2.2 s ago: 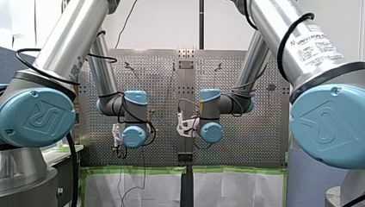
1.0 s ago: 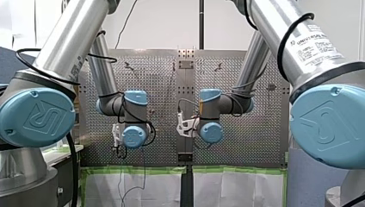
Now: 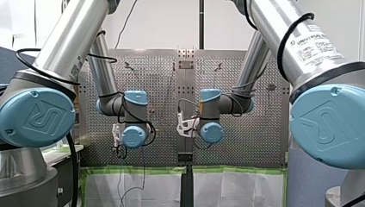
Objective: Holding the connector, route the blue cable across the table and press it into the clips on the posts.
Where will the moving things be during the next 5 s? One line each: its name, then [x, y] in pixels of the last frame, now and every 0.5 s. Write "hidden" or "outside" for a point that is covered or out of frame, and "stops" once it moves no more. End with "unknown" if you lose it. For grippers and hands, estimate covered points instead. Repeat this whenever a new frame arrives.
thin blue cable with connector: [144, 163] [144, 163] [144, 163] [144, 163] [144, 163] [144, 163] [144, 163] [144, 163] [144, 163] [142, 157] [138, 149]
robot's left gripper: [149, 125] [149, 125] [149, 125] [149, 125] [149, 125] [149, 125] [149, 125] [152, 120] [151, 121] [147, 113] [142, 100]
robot's right gripper: [195, 123] [195, 123] [195, 123] [195, 123] [195, 123] [195, 123] [195, 123] [192, 134] [193, 143] [186, 125] [177, 95]

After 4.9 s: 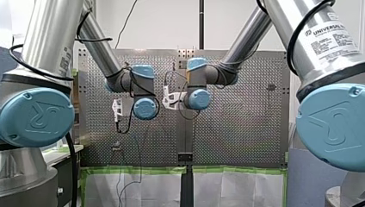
thin blue cable with connector: [139, 150] [134, 144] [128, 139] [126, 135] [125, 132] [123, 133] stops
robot's left gripper: [144, 103] [133, 92] [127, 78] [124, 70] [122, 62] [121, 62] [116, 63] [117, 66] [113, 67] [117, 73] [117, 76]
robot's right gripper: [177, 101] [174, 85] [165, 83] [161, 71] [161, 59] [158, 68] stops

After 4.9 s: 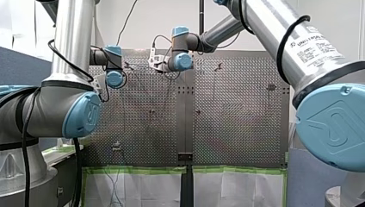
thin blue cable with connector: [121, 135] [123, 136] [125, 136] [125, 134] [125, 133] [125, 133] [125, 133] [125, 133] [125, 131] [125, 128] [126, 125]
robot's left gripper: [117, 75] [119, 83] [124, 82] [126, 71] [133, 62] [135, 60] [137, 63] [137, 64] [136, 69] [136, 80] [137, 94]
robot's right gripper: [158, 68] [158, 69] [158, 70] [159, 70] [161, 71] [161, 72] [162, 72] [162, 72] [162, 74] [163, 83] [166, 93]

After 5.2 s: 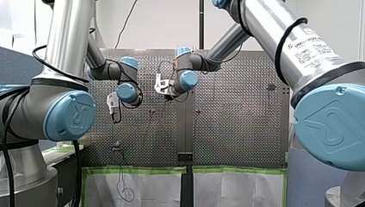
thin blue cable with connector: [127, 123] [128, 121] [129, 120] [131, 120] [132, 119] stops
robot's left gripper: [137, 99] [138, 107] [138, 112] [138, 113] [140, 110] [139, 110] [139, 111] [138, 111] [136, 113] [139, 112] [141, 106]
robot's right gripper: [166, 97] [169, 103] [171, 113] [175, 112] [178, 111] [182, 110] [184, 111] [188, 112] [187, 111] [184, 112] [184, 113]

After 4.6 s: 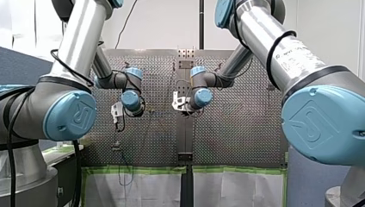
thin blue cable with connector: [134, 119] [134, 119] [134, 119] [134, 119] [135, 118] [135, 118] [135, 118] [135, 118] [136, 117] [136, 113] [137, 109]
robot's left gripper: [140, 111] [142, 104] [148, 101] [155, 105] [158, 105] [163, 110] [165, 110] [164, 110] [165, 106] [163, 90] [163, 66]
robot's right gripper: [184, 112] [184, 113] [184, 113] [185, 111] [184, 108] [186, 108] [186, 108] [186, 108] [185, 99] [187, 79] [189, 64]

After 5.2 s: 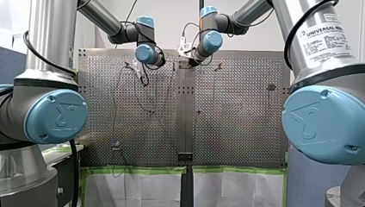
thin blue cable with connector: [137, 107] [138, 108] [138, 107] [139, 105] [140, 105] [140, 105] [141, 104] stops
robot's left gripper: [163, 59] [164, 70] [163, 67] [164, 67] [165, 77] [163, 78] [163, 74] [166, 71] [173, 56] [186, 57] [189, 61]
robot's right gripper: [190, 63] [192, 65] [195, 65] [195, 66] [202, 67] [202, 67] [202, 67] [203, 66] [206, 62] stops

